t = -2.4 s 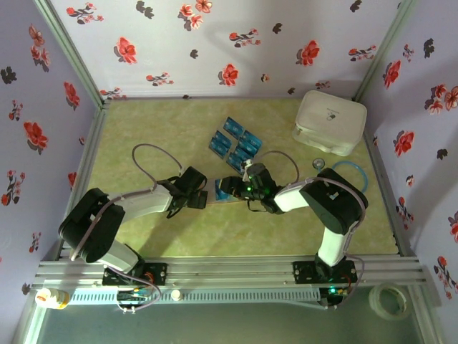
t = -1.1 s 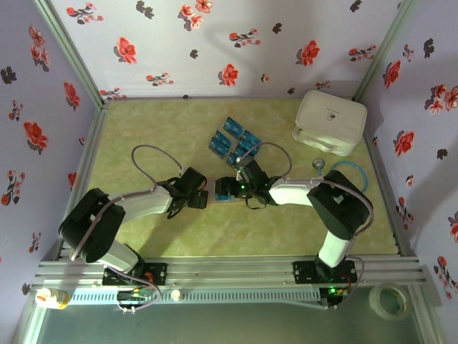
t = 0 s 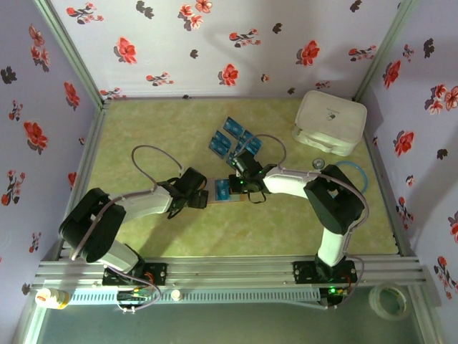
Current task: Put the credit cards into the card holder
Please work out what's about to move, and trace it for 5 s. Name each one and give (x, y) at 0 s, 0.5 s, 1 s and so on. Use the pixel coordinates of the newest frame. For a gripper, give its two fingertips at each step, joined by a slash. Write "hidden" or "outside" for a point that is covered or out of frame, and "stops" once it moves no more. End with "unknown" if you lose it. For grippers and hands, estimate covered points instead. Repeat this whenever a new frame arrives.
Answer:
blue credit card: (223, 189) (221, 189) (219, 189) (218, 189) (218, 189) (218, 189) (218, 189) (215, 190) (212, 190) stops
robot's left gripper: (177, 193)/(201, 197) (177, 193)/(201, 197) (177, 193)/(201, 197) (177, 193)/(201, 197) (175, 193)/(200, 196) (174, 193)/(198, 195) (175, 193)/(199, 196) (175, 193)/(199, 196) (175, 193)/(199, 196) (169, 189)/(193, 189) (169, 189)/(194, 189)
robot's right gripper: (233, 187)/(233, 187) (232, 187)/(232, 187) (227, 186)/(227, 186) (222, 187)/(222, 187) (225, 182)/(225, 182) (227, 186)/(227, 186) (227, 188)/(227, 188) (224, 189)/(224, 189) stops

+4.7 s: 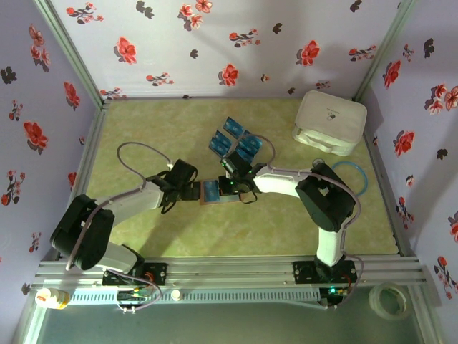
robot's left gripper: (169, 189)/(194, 189) (170, 189)/(194, 189) (171, 190)/(195, 190) (171, 190)/(196, 190) (172, 190)/(196, 190) (179, 184)/(204, 183) (186, 184)/(211, 184) (189, 186)/(214, 186) (192, 186)/(216, 186) (195, 188)/(219, 189) (193, 192)/(217, 193)
robot's right gripper: (223, 188)/(223, 188) (222, 186)/(222, 186) (220, 185)/(220, 185) (219, 188)/(219, 188) (219, 181)/(222, 181) (230, 175)/(234, 175) (229, 178)/(231, 178) (230, 182)/(230, 182) (226, 182)/(226, 182) stops

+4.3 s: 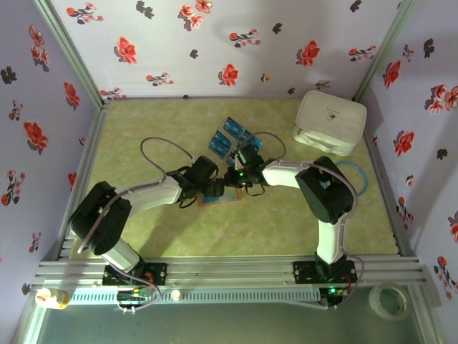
robot's left gripper: (194, 185)/(218, 186) (193, 192)/(217, 193) (193, 192)/(217, 193) (193, 192)/(217, 193) (188, 188)/(212, 189) (168, 184)/(193, 181) (161, 186)/(187, 182) (163, 181)/(188, 176) (172, 182)/(196, 179) (175, 185)/(199, 182) (175, 185)/(199, 182)
robot's right gripper: (226, 182)/(226, 182) (225, 183)/(226, 183) (223, 178)/(231, 179) (223, 179)/(230, 181) (217, 181)/(226, 183) (202, 174)/(213, 177) (194, 176)/(205, 179) (192, 181)/(202, 184) (216, 150)/(227, 153) (235, 154)/(244, 153) (239, 160)/(245, 158)

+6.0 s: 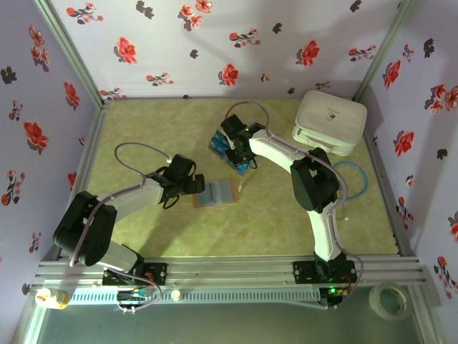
blue credit card: (237, 163) (236, 163) (235, 161) (227, 168) (221, 175) (218, 178) (217, 181) (215, 185) (215, 186) (215, 188) (215, 190)
robot's left gripper: (175, 185)/(199, 182) (175, 185)/(199, 182) (174, 185)/(199, 183) (178, 184)/(202, 183) (178, 188)/(203, 190) (175, 192)/(199, 194) stops
robot's right gripper: (237, 161)/(241, 159) (238, 161)/(238, 160) (236, 160)/(236, 160) (231, 154)/(231, 154) (226, 175)/(226, 175) (225, 174)/(225, 174) (223, 181)/(223, 181) (222, 186)/(222, 186) (221, 187)/(221, 187) (221, 189)/(221, 189) (223, 191)/(223, 191)

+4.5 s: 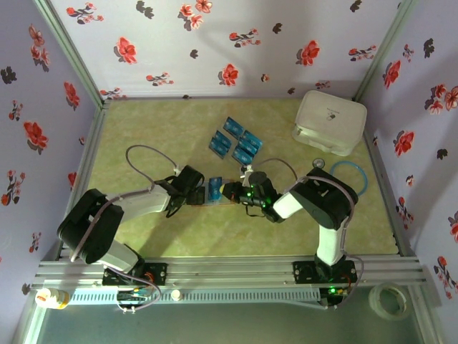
robot's left gripper: (173, 192)/(198, 193) (173, 192)/(198, 193) (173, 192)/(198, 193) (173, 192)/(198, 193) (173, 192)/(198, 193) (173, 192)/(198, 193) (173, 193)/(198, 193) (173, 193)/(198, 193) (167, 193)/(191, 192) (162, 193)/(187, 190) (159, 196)/(184, 194)

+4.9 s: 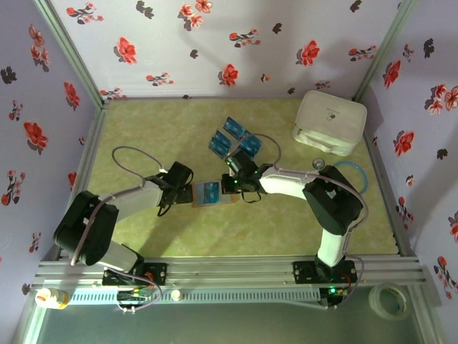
tan card holder with clear sleeves: (213, 193) (214, 193) (213, 193) (211, 194) (210, 194) (210, 194) (210, 194) (213, 194) (224, 193) stops
blue credit card: (211, 193) (211, 193) (209, 193) (205, 193) (201, 194) (200, 194) (201, 194) (204, 194) (214, 193) stops
robot's left gripper: (159, 196)/(184, 193) (160, 196)/(185, 193) (161, 195)/(185, 193) (161, 194)/(186, 192) (161, 194)/(186, 192) (158, 186)/(183, 183) (161, 186)/(185, 183) (163, 187)/(188, 183) (170, 188)/(194, 185) (177, 189)/(201, 188) (177, 192)/(202, 191)
robot's right gripper: (224, 187)/(224, 187) (221, 188)/(221, 188) (217, 189)/(217, 189) (211, 189)/(211, 189) (209, 191)/(209, 191) (212, 184)/(219, 184) (225, 184)/(236, 183) (237, 188)/(238, 188) (248, 184)/(256, 184) (242, 178)/(252, 179) (233, 185)/(243, 185)

